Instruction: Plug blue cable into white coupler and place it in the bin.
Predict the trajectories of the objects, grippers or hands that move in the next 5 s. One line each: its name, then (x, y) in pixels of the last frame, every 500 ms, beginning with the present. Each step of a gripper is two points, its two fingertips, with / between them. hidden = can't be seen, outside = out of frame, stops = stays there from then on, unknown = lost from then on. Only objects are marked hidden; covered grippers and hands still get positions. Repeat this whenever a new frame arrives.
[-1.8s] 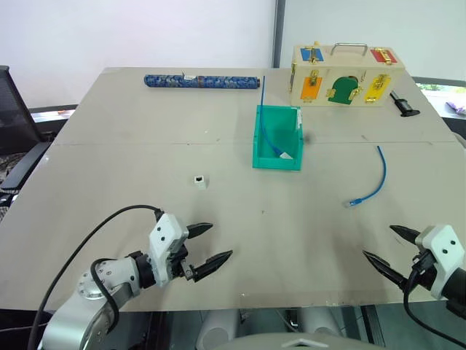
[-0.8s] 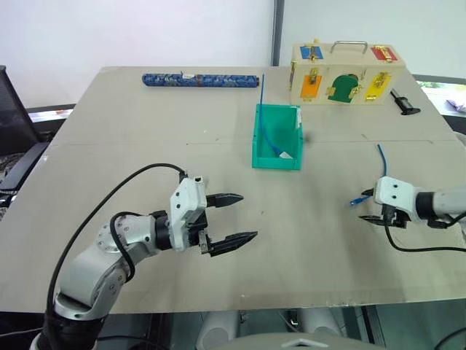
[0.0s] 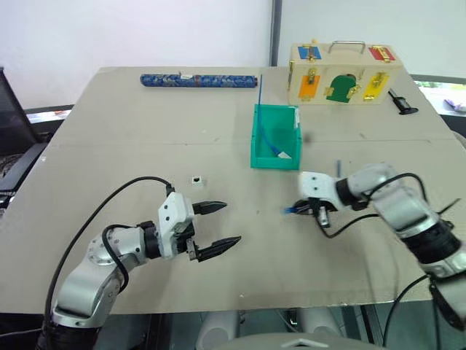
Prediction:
blue network cable: (324, 196) (306, 193) (306, 192) (316, 179) (332, 154) (337, 143) (338, 141) (336, 141) (333, 140) (341, 141) (315, 134)
white coupler: (197, 183) (199, 182) (200, 182) (201, 182) hidden hidden hidden (195, 183) (195, 183) (198, 184) (248, 194)
left gripper: (227, 204)/(242, 237) (235, 201)/(248, 231) (257, 201)/(264, 216) (277, 191)/(279, 196) (286, 168)/(288, 176) (281, 159)/(284, 172) (260, 157)/(272, 183) (190, 160)/(207, 182) (188, 166)/(201, 190) (209, 182)/(212, 190) (257, 192)/(259, 200)
right gripper: (292, 207)/(290, 211) (285, 184)/(282, 219) (320, 201)/(306, 235) (328, 201)/(307, 223) (299, 176)/(285, 180) (288, 162)/(282, 163) (291, 161)/(287, 163) (291, 161)/(287, 163) (288, 162)/(284, 163) (295, 164)/(291, 166) (286, 176)/(283, 181)

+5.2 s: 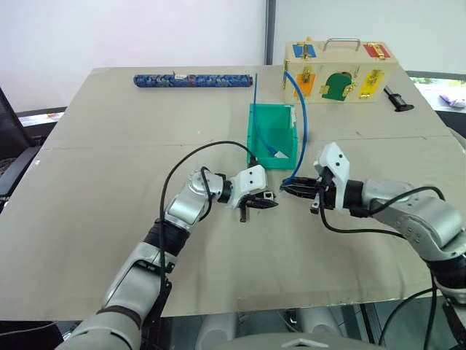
blue network cable: (304, 131) (275, 139) (274, 139) (271, 138) (269, 138) (268, 138) (257, 140) (244, 146) (244, 150) (251, 140) (257, 130)
white coupler: (268, 198) (268, 198) (268, 198) (268, 198) (268, 198) (267, 198) (267, 198) (267, 199) (268, 197) (274, 177) (280, 157)
left gripper: (276, 196)/(278, 204) (275, 196)/(279, 205) (275, 196)/(279, 205) (275, 196)/(279, 205) (275, 196)/(278, 205) (275, 197)/(278, 205) (274, 197)/(277, 206) (274, 198)/(277, 206) (275, 194)/(278, 202) (281, 166)/(284, 173) (288, 138)/(289, 144)
right gripper: (282, 181)/(280, 187) (269, 185)/(268, 192) (269, 185)/(267, 192) (269, 186)/(267, 192) (268, 186)/(267, 192) (268, 186)/(267, 192) (268, 187)/(266, 193) (266, 189)/(265, 195) (273, 190)/(269, 198) (306, 186)/(291, 200) (340, 182)/(314, 202)

